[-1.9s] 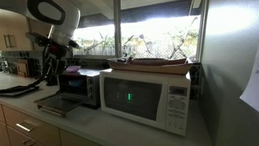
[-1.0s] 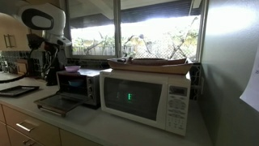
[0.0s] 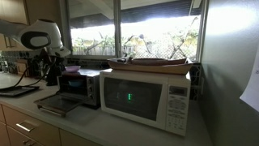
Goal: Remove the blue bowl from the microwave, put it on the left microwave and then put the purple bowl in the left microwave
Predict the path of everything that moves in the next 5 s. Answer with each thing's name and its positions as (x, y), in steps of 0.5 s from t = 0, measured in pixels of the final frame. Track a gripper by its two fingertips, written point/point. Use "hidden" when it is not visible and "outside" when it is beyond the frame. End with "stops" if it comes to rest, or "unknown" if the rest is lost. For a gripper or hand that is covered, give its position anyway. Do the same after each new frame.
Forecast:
blue bowl: (76, 83) (76, 83) (76, 83) (76, 83) (76, 83) (76, 83) (75, 83) (75, 83) (74, 83) (71, 82) (63, 80)
gripper: (62, 79)/(62, 72) (64, 83)/(66, 75) (67, 87)/(70, 78) (69, 89)/(72, 80) (72, 86)/(73, 80) (71, 89)/(74, 80) (69, 90)/(74, 80) (68, 92)/(75, 83) (69, 90)/(73, 84) (69, 86)/(69, 86) (57, 89)/(57, 88)

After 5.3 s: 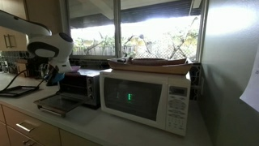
blue bowl: (58, 78) (68, 75) (78, 72) (86, 69) stops
purple bowl: (72, 69) (72, 69) (72, 69) (72, 69) (72, 69) (72, 69) (72, 69) (73, 69) (73, 71) (69, 76) (65, 81)
gripper: (50, 83)/(51, 83) (54, 71)/(54, 71) (72, 72)/(72, 71) (80, 73)/(80, 73) (79, 70)/(83, 67) (67, 68)/(73, 62) (66, 71)/(69, 66) (70, 73)/(73, 68) (72, 73)/(73, 71) (63, 73)/(63, 73) (54, 82)/(54, 82)

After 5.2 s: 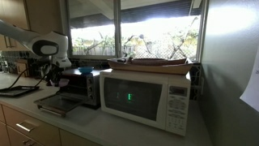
purple bowl: (63, 83) (67, 82) (72, 82) (74, 82) stops
gripper: (57, 87)/(57, 86) (65, 89)/(65, 89) (68, 87)/(69, 87) (69, 87)/(69, 86) (67, 88)/(70, 84) (69, 85)/(70, 83) (68, 84)/(70, 80) (65, 87)/(70, 78) (62, 87)/(67, 77) (56, 84)/(57, 76) (51, 73)/(48, 68)

